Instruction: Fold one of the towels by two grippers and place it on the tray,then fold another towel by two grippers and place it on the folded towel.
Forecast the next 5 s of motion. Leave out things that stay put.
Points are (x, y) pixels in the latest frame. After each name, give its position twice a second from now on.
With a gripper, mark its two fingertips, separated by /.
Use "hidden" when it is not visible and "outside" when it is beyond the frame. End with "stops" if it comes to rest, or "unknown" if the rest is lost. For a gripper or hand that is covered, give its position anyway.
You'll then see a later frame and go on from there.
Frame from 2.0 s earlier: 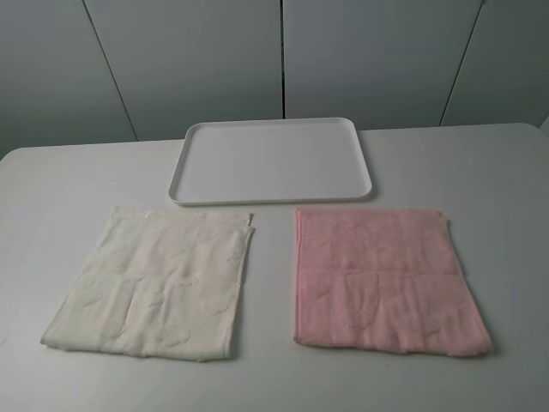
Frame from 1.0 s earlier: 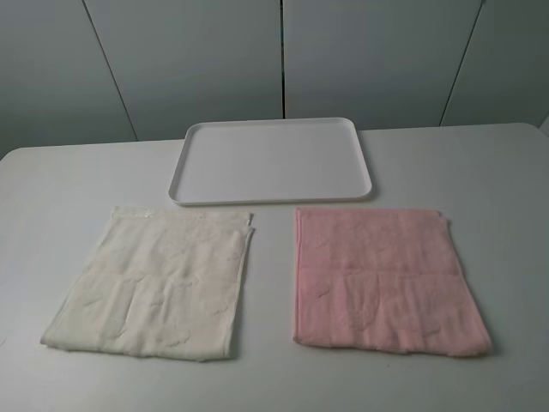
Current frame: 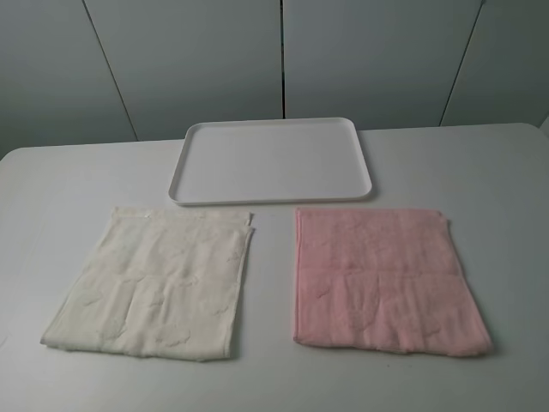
left gripper: outside outside outside outside (234, 231)/(241, 245) (286, 309)/(277, 327) (303, 352)/(290, 378) (303, 357)/(290, 386) stops
right gripper: outside outside outside outside (477, 201)/(486, 210) (488, 210)/(486, 261) (484, 233)/(492, 303) (484, 264)/(505, 342) (486, 293)/(510, 372) (486, 315)/(506, 393) (478, 311)/(495, 387)

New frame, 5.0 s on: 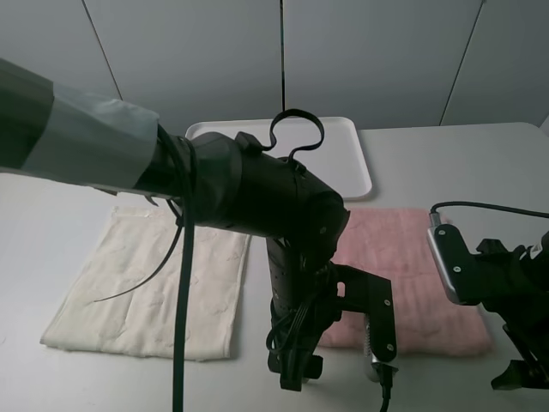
pink towel: (383, 282) (383, 282) (383, 282) (385, 280) (387, 278) (388, 278) (389, 280) (389, 272) (386, 253) (389, 239) (396, 233)
left gripper: (305, 356)/(292, 388) (305, 356)/(292, 388) (305, 356)/(292, 388) (307, 349)/(298, 372) (309, 340)/(305, 354) (316, 337)/(314, 344) (324, 336)/(322, 342) (321, 314)/(321, 320) (316, 271)/(318, 277) (317, 235)/(321, 240) (323, 213)/(326, 218)
right gripper: (478, 309)/(495, 385) (480, 336)/(501, 410) (475, 329)/(493, 395) (471, 329)/(483, 375) (467, 331)/(473, 354) (465, 331)/(468, 342) (464, 332)/(467, 345) (462, 318)/(465, 330) (457, 280)/(460, 288) (451, 248)/(455, 256) (442, 229)/(447, 240)

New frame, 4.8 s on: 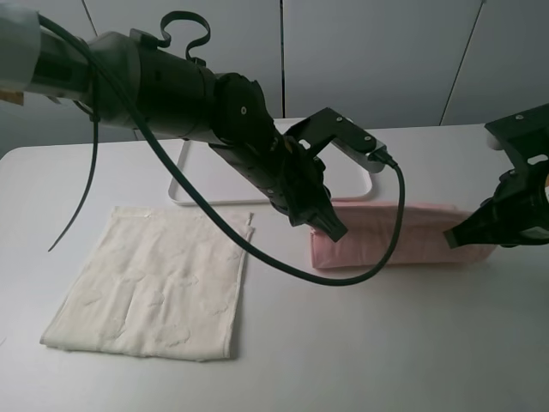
left gripper: (323, 219)/(326, 223) (322, 206)/(327, 210) (317, 203)/(326, 205) (304, 198)/(323, 200) (277, 195)/(317, 202) (281, 212)/(321, 218) (286, 225)/(325, 231) (281, 231)/(319, 238) (277, 233)/(316, 240) stops
right gripper: (446, 233)/(451, 245) (436, 222)/(440, 233) (433, 209)/(448, 221) (430, 199)/(452, 209) (435, 199)/(477, 195) (444, 210)/(509, 204) (448, 221)/(512, 216) (443, 221)/(505, 218) (438, 230)/(497, 227) (435, 235)/(492, 233) (434, 238)/(479, 235)

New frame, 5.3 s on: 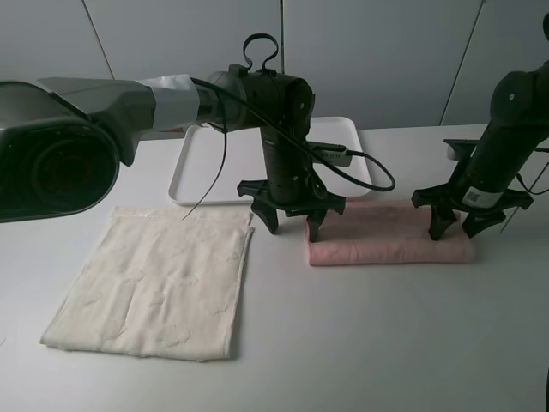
pink towel: (389, 233) (389, 233) (390, 233) (384, 230) (363, 226) (349, 227) (342, 228) (334, 228) (326, 228) stops
left gripper: (274, 233)/(313, 241) (276, 234)/(315, 242) (276, 233)/(315, 242) (275, 233)/(313, 243) (273, 232)/(311, 242) (266, 230)/(304, 240) (264, 229)/(302, 239) (263, 228)/(300, 236) (262, 227)/(298, 233) (274, 204)/(310, 204) (278, 167)/(313, 165)
right gripper: (435, 239)/(469, 237) (442, 238)/(450, 233) (443, 236)/(451, 231) (427, 220)/(434, 215) (385, 199)/(391, 199) (369, 200)/(374, 203) (359, 201)/(363, 206) (340, 203)/(345, 209) (326, 204)/(331, 210) (327, 206)/(332, 211) (321, 201)/(329, 212)

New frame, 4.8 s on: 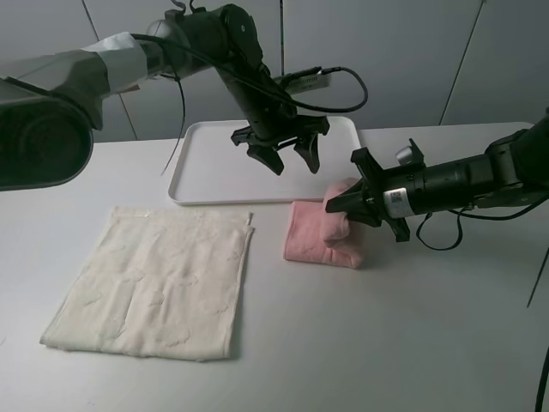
pink towel: (326, 228) (323, 230) (325, 228) (325, 227) (326, 228) (323, 230) (331, 190) (317, 136) (262, 87) (250, 124) (258, 161)
left gripper: (280, 174)/(315, 173) (276, 157)/(311, 154) (273, 153)/(307, 149) (273, 151)/(308, 146) (277, 151)/(312, 145) (279, 150)/(310, 146) (252, 132)/(285, 134) (175, 138)/(208, 143) (113, 170)/(147, 177) (119, 172)/(152, 178) (119, 168)/(153, 175)
right gripper: (327, 206)/(332, 211) (315, 194)/(326, 212) (342, 195)/(365, 220) (345, 205)/(376, 230) (338, 220)/(364, 237) (339, 228)/(351, 235) (345, 181)/(352, 186) (330, 122)/(336, 126) (277, 69)/(283, 73) (263, 112)/(269, 117) (272, 152)/(278, 154)

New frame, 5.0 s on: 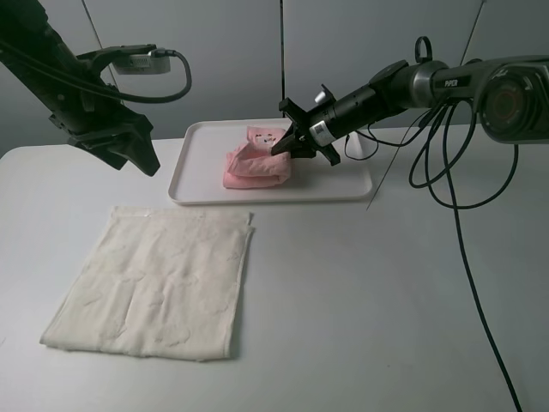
left gripper: (119, 168)/(153, 175) (104, 167)/(131, 175) (89, 166)/(109, 175) (65, 180)/(78, 191) (39, 239)/(48, 261) (21, 307)/(26, 330) (28, 336)/(29, 360) (37, 346)/(35, 371) (38, 345)/(36, 369) (42, 346)/(39, 369) (45, 346)/(41, 369)
right gripper: (272, 152)/(278, 154) (295, 132)/(313, 133) (317, 113)/(349, 112) (325, 122)/(351, 120) (253, 243)/(265, 244) (230, 327)/(240, 336) (226, 343)/(233, 361) (224, 345)/(229, 369) (220, 353)/(225, 381) (220, 359)/(225, 391) (222, 359)/(230, 395)

